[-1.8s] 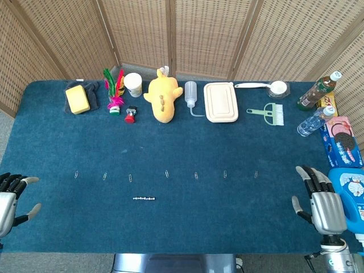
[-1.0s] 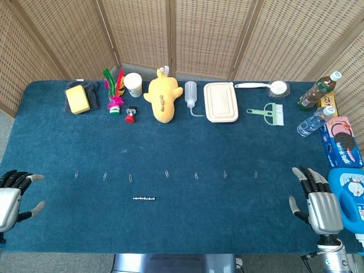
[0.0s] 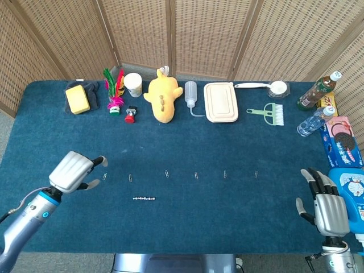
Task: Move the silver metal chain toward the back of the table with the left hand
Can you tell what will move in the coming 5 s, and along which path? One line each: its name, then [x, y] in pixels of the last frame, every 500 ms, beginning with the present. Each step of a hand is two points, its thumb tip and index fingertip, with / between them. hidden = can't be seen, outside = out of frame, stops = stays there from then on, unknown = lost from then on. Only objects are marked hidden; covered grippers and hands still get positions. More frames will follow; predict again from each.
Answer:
left hand: [99, 181]/[106, 165] [114, 189]/[118, 173] [126, 195]/[123, 185] [130, 196]/[125, 191] [134, 198]/[128, 192] [135, 201]/[130, 193] [136, 202]/[132, 193] [136, 201]/[134, 194] [136, 201]/[135, 195] stops
right hand: [298, 198]/[302, 169] [299, 197]/[302, 169] [301, 198]/[305, 170] [304, 200]/[308, 172] [306, 201]/[311, 172] [307, 202]/[312, 173] [308, 202]/[313, 174] [308, 202]/[313, 174] [310, 203]/[315, 175] stops

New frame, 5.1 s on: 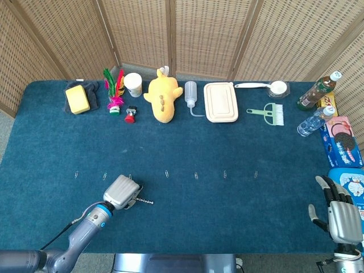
silver metal chain: [143, 200] [137, 191] [124, 173] [96, 168] [90, 175] [93, 176] [92, 175] [94, 167] [114, 153] [124, 144] [125, 142]
paper clip: [105, 176] [105, 176] hidden [105, 176] [105, 176] [105, 176] [103, 175] [105, 167] [124, 154] [135, 144] [135, 141]
left hand: [135, 200]/[135, 197] [129, 191]/[129, 187] [115, 172]/[115, 169] [87, 169]/[86, 165] [81, 176]/[81, 172] [84, 177]/[84, 173] [84, 176]/[84, 173] [85, 169]/[85, 165] [105, 154]/[105, 150] [119, 152]/[121, 133] [94, 171]/[94, 140]
right hand: [311, 205]/[317, 176] [309, 205]/[315, 176] [305, 204]/[311, 176] [300, 202]/[304, 175] [299, 202]/[304, 174] [302, 203]/[306, 175] [302, 203]/[307, 174] [300, 202]/[304, 174] [301, 202]/[306, 174] [302, 201]/[308, 172] [297, 198]/[302, 167]

